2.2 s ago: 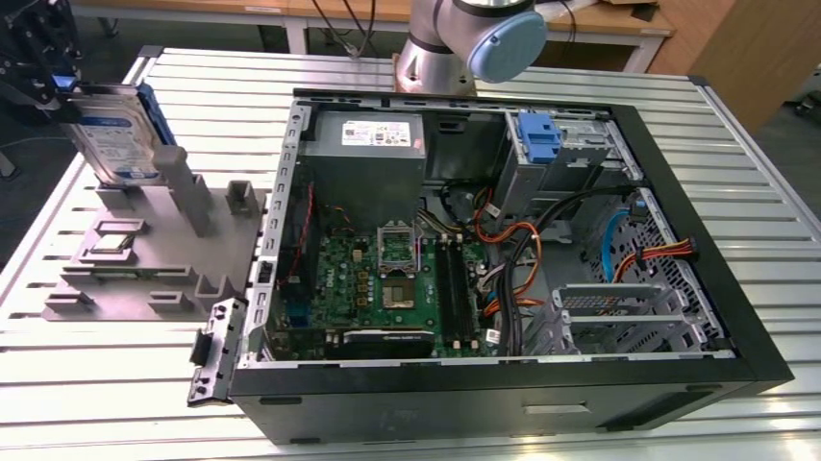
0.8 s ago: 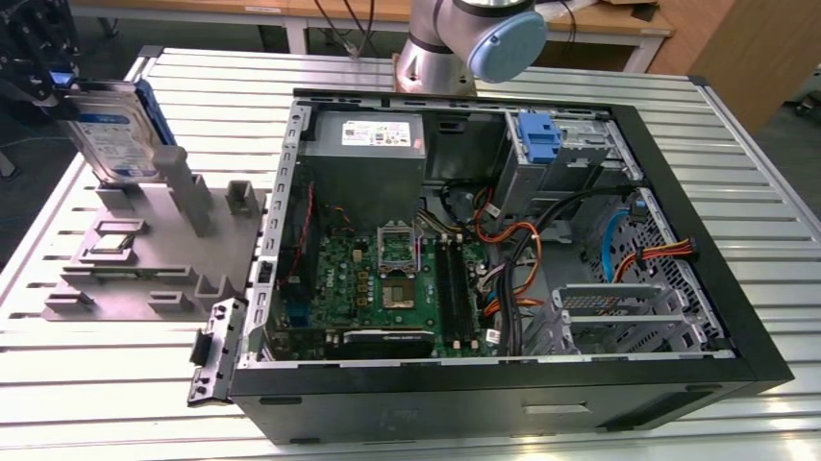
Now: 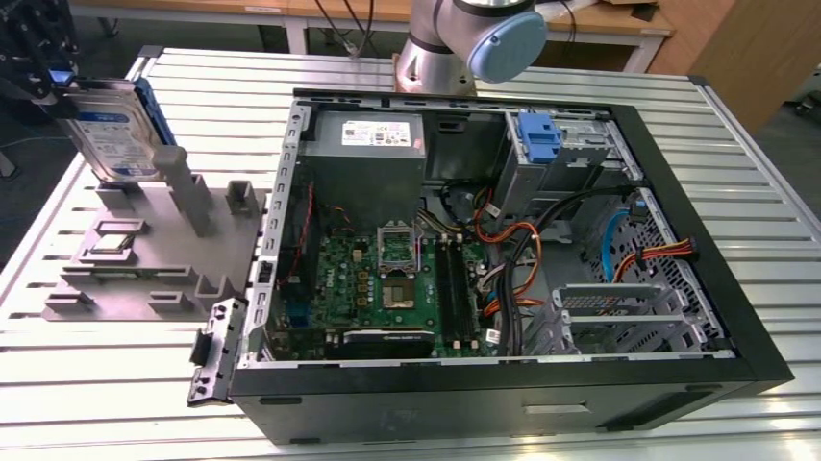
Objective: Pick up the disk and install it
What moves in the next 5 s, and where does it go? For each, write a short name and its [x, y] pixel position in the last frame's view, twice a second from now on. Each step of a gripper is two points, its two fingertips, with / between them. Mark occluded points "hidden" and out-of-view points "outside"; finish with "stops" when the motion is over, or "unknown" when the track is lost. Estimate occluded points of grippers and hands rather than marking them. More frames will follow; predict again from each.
gripper: [79, 105]/[68, 121] [78, 104]/[68, 120] [77, 102]/[66, 118] [76, 100]/[65, 116] [74, 97]/[63, 113] [72, 94]/[61, 111] stops

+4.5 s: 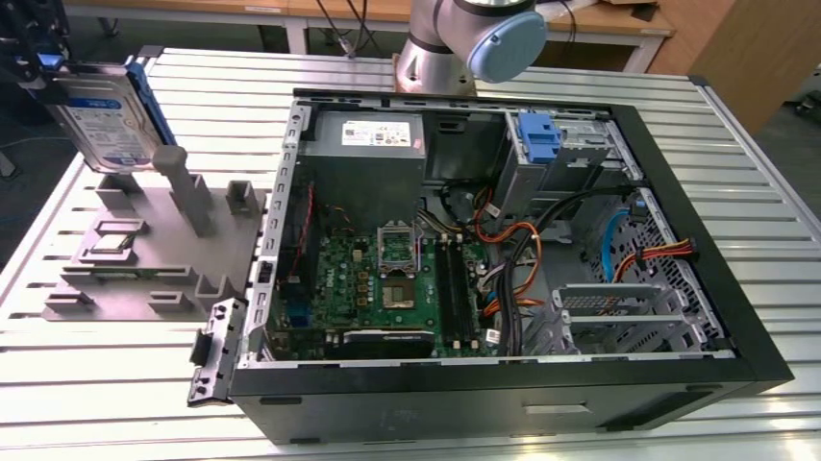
gripper: [70, 90]/[58, 107] [69, 90]/[58, 106] [68, 88]/[57, 105] [67, 87]/[56, 103] [66, 85]/[55, 102] [66, 85]/[54, 101] [64, 82]/[53, 99] [63, 80]/[51, 96] stops

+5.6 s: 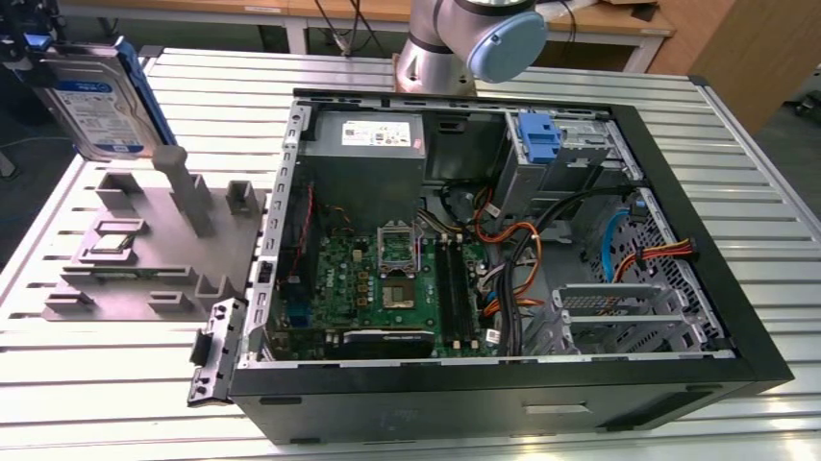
hard disk in blue caddy: [100, 102] [99, 102] [98, 101] [98, 99] [97, 98] [96, 97] [95, 94] [93, 92] stops
gripper: [59, 74]/[47, 90] [58, 72]/[46, 89] [57, 71]/[45, 88] [56, 70]/[44, 87] [56, 70]/[44, 86] [55, 68]/[43, 85] [53, 66]/[41, 82] [51, 62]/[38, 79] stops

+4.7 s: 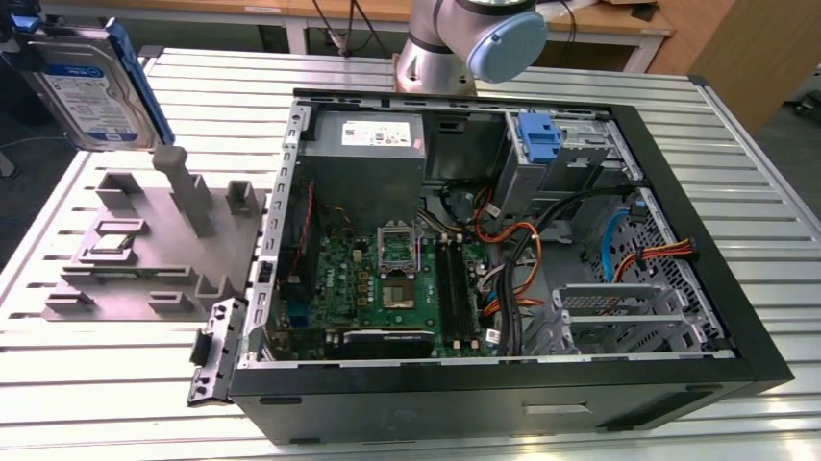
hard disk in blue caddy: [91, 87] [90, 86] [89, 84] [89, 82] [87, 81] [86, 78] [83, 75] [80, 69] [77, 63] [74, 58] [71, 52]
gripper: [48, 58]/[35, 74] [48, 57]/[34, 73] [47, 55]/[33, 71] [45, 53]/[32, 69] [44, 51]/[31, 67] [43, 49]/[29, 65] [40, 45]/[26, 61] [35, 37]/[21, 53] [32, 32]/[17, 48] [28, 26]/[13, 42] [24, 20]/[9, 36]

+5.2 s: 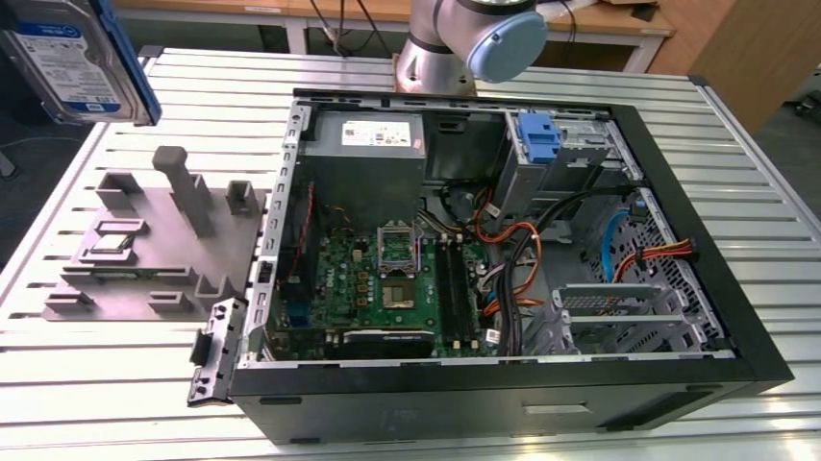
hard disk in blue caddy: [69, 50] [65, 44] [62, 40] [58, 34] [57, 33] [56, 32] [51, 25] [46, 17] [41, 10] [36, 1] [30, 0]
gripper: [22, 18]/[7, 34] [18, 11]/[3, 27] [15, 6]/outside outside outside outside outside outside outside outside outside

